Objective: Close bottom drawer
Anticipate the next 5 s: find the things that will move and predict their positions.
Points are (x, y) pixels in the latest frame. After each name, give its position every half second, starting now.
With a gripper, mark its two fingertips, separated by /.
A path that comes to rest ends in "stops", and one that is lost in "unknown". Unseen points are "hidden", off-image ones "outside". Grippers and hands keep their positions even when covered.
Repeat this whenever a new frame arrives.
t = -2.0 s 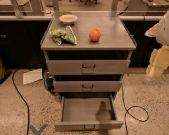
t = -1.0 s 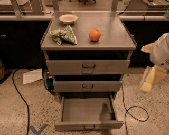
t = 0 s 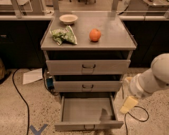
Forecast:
robot gripper with yellow fingers: (125, 79)/(122, 113) (120, 90)/(116, 123) (119, 92)/(114, 126) (114, 105)/(111, 133) (110, 113)/(108, 134) (107, 119)/(105, 134) (103, 125)/(102, 134) (100, 126)/(98, 134) (97, 127)/(95, 134) (96, 128)/(93, 134) (95, 129)/(92, 134)

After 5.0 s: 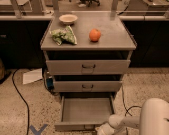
gray drawer with black handle: (88, 113) (88, 111) (88, 110) (88, 110) (88, 108) (88, 107) (88, 107) (88, 105) (88, 105) (88, 104) (87, 102)
robot gripper with yellow fingers: (95, 129)/(92, 134) (95, 123)/(91, 134) (95, 120)/(91, 134) (95, 119)/(90, 134) (96, 117)/(90, 134) (97, 114)/(90, 132) (97, 113)/(91, 128) (100, 110)/(92, 126) (99, 109)/(92, 125) (97, 109)/(90, 123) (97, 107)/(90, 121)

